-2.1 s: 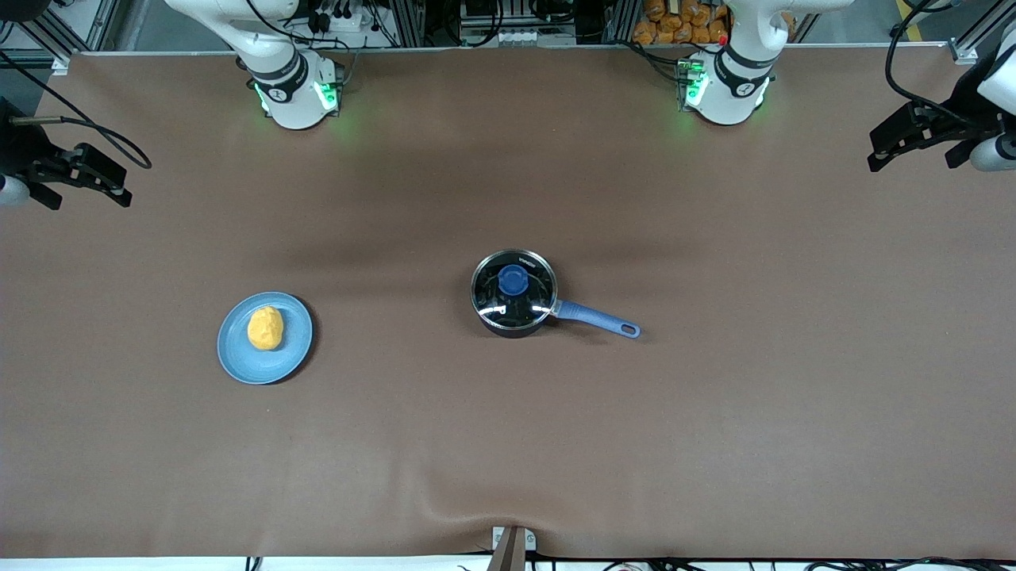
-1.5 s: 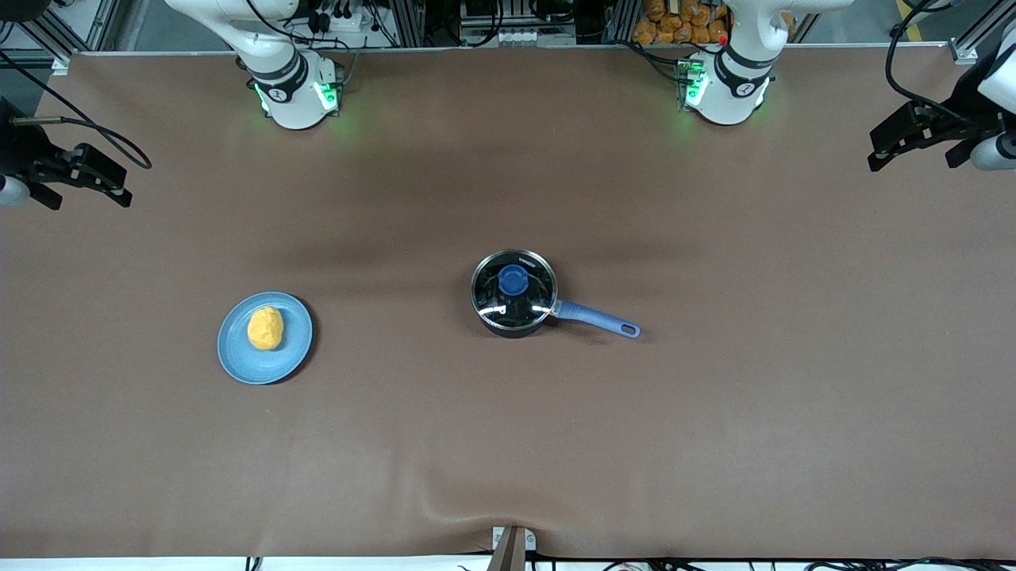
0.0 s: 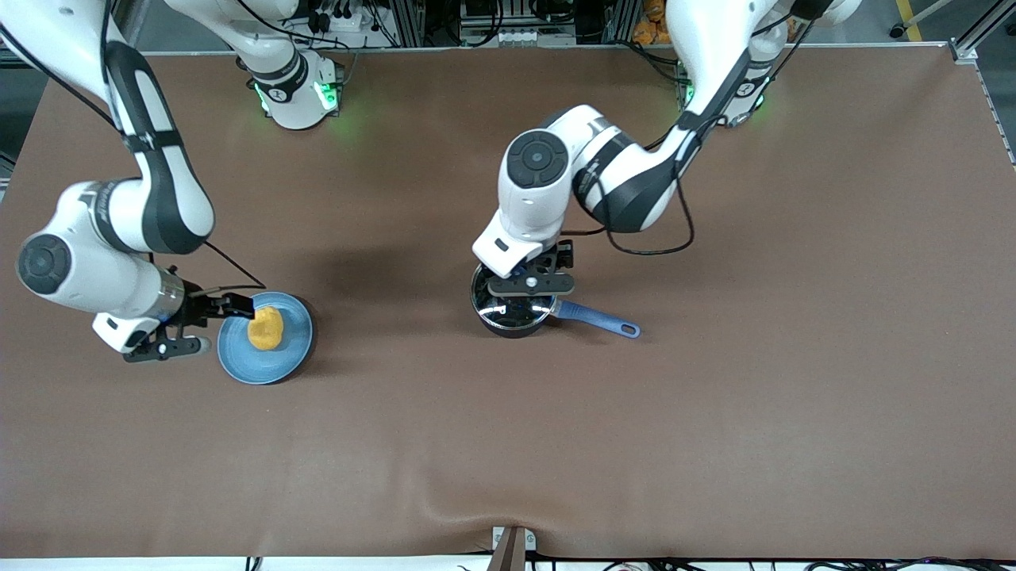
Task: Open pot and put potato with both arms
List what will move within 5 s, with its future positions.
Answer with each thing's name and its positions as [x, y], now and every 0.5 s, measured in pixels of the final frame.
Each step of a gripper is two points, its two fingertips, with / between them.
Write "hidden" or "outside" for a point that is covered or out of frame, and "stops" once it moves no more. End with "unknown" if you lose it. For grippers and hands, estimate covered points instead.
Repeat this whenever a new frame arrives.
yellow potato: [265, 328] [265, 328] [265, 328] [265, 328] [266, 331] [286, 338] [335, 335] [393, 320] [438, 310] [472, 305] [507, 299]
glass lid with blue knob: [514, 290] [514, 290] [514, 290] [514, 290] [514, 290] [515, 291] [516, 295] [554, 300] [610, 308] [669, 320] [728, 332]
robot's left gripper: [501, 272]/[549, 271] [488, 274]/[535, 273] [489, 283]/[535, 283] [489, 286]/[534, 284] [491, 288]/[535, 285] [496, 288]/[533, 284] [498, 291]/[526, 288] [539, 301]/[572, 296] [638, 301]/[674, 295] [718, 325]/[752, 319] [732, 335]/[762, 330]
robot's right gripper: [206, 322]/[251, 315] [233, 334]/[273, 328] [239, 330]/[279, 325] [245, 330]/[280, 325] [253, 331]/[277, 327] [265, 346]/[290, 342] [323, 336]/[348, 334] [372, 322]/[397, 322] [447, 291]/[475, 290] [490, 284]/[518, 284] [494, 290]/[520, 290]

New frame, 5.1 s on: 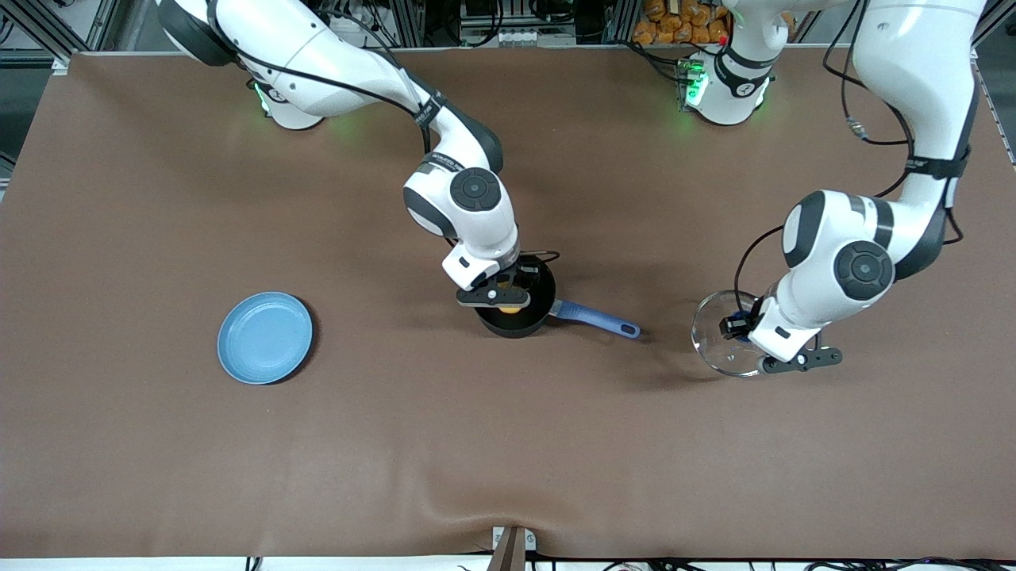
robot's left gripper: [730, 335]/[759, 331] [730, 329]/[757, 327] [733, 323]/[760, 321] [745, 329]/[786, 324] [779, 316]/[834, 311] [795, 275]/[856, 271] [826, 209]/[894, 202] [865, 197]/[936, 187] [870, 197]/[940, 186] [896, 199]/[966, 185] [896, 180]/[967, 168]
robot's right gripper: [495, 291]/[521, 292] [502, 296]/[527, 297] [503, 296]/[528, 297] [495, 297]/[536, 300] [481, 300]/[524, 305] [406, 298]/[457, 308] [285, 294]/[343, 302] [162, 291]/[223, 289] [85, 271]/[148, 268] [62, 252]/[128, 249] [54, 242]/[120, 241]

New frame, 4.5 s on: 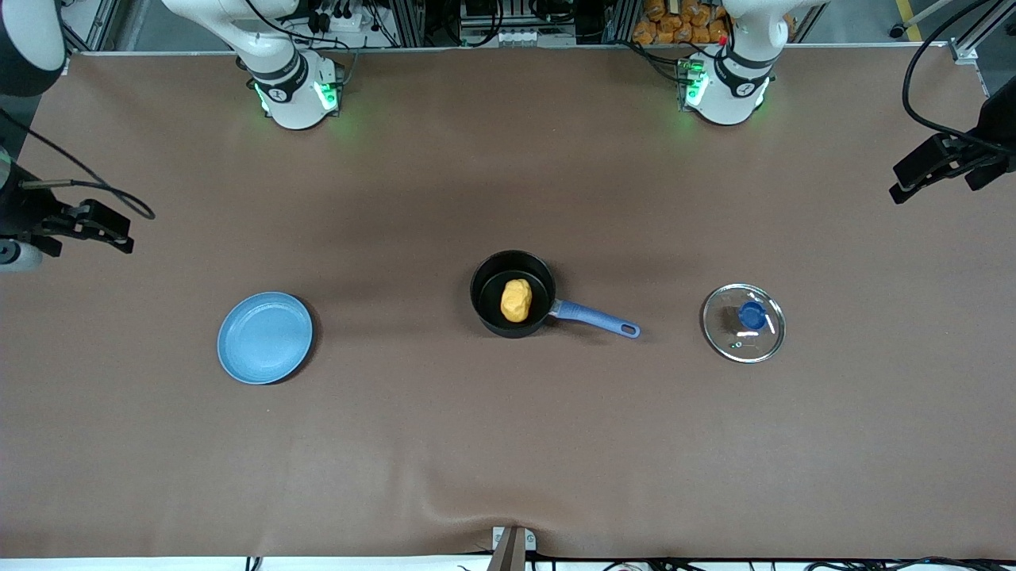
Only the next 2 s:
robot's left gripper: [896, 199]/[966, 185] [895, 180]/[967, 168] [883, 169]/[954, 159] [873, 166]/[942, 156] [865, 175]/[933, 167]

